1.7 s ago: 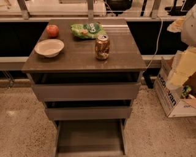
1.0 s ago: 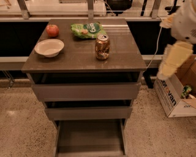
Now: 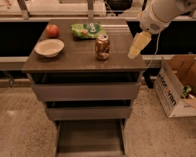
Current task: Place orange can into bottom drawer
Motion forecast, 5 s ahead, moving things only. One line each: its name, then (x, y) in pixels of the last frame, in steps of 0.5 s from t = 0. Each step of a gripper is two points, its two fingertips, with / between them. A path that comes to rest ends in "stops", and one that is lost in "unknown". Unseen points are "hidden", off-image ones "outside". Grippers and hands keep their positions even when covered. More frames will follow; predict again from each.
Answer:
orange can: (102, 47) (102, 47) (102, 47) (102, 47) (102, 47) (102, 47) (102, 47) (102, 47) (101, 47) (107, 51) (114, 54)
robot gripper: (131, 57)/(137, 18) (124, 57)/(130, 20) (117, 58)/(125, 22) (111, 58)/(120, 25) (106, 59)/(114, 29) (100, 60)/(108, 33) (97, 59)/(104, 36) (96, 56)/(102, 39) (97, 53)/(102, 40) (103, 57)/(108, 43) (110, 62)/(115, 46)

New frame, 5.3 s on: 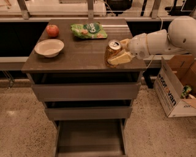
orange can: (113, 54) (111, 62) (112, 78) (110, 95) (107, 106) (106, 110) (106, 119) (104, 125) (104, 128) (102, 130) (98, 132)
robot gripper: (109, 61)/(114, 46) (107, 69)/(113, 54) (106, 85)/(113, 71) (105, 102)/(112, 88) (102, 113)/(108, 100) (102, 116)/(108, 103) (102, 125)/(106, 113) (101, 131)/(105, 120) (100, 134)/(103, 123) (99, 135)/(102, 125) (95, 138)/(98, 127)

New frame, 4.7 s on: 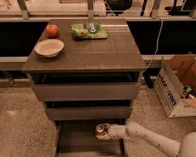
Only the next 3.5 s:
orange can: (100, 131) (98, 133) (96, 134) (95, 135) (94, 135) stops
robot gripper: (97, 136)/(100, 126) (94, 139)/(97, 128) (93, 140)/(96, 130) (92, 141)/(95, 130) (91, 142)/(95, 129) (91, 144)/(96, 128) (91, 145)/(97, 126) (97, 149)/(104, 123)

